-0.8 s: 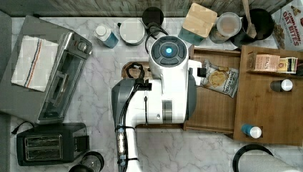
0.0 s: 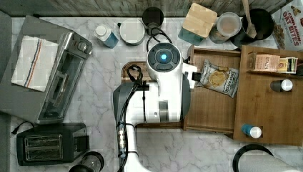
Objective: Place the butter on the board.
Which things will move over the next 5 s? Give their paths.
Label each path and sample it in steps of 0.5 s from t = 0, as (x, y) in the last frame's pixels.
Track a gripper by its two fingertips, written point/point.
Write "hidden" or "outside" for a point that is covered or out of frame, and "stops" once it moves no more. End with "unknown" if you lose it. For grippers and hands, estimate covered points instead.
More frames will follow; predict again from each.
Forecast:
gripper: (168, 87)/(166, 83) (155, 96)/(153, 93) (146, 110)/(144, 107) (145, 109)/(143, 106) (142, 106)/(140, 103) (141, 110)/(139, 107) (143, 113)/(140, 108) (146, 125)/(138, 110) (147, 124)/(138, 107) (148, 121)/(139, 104) (147, 120)/(139, 103)

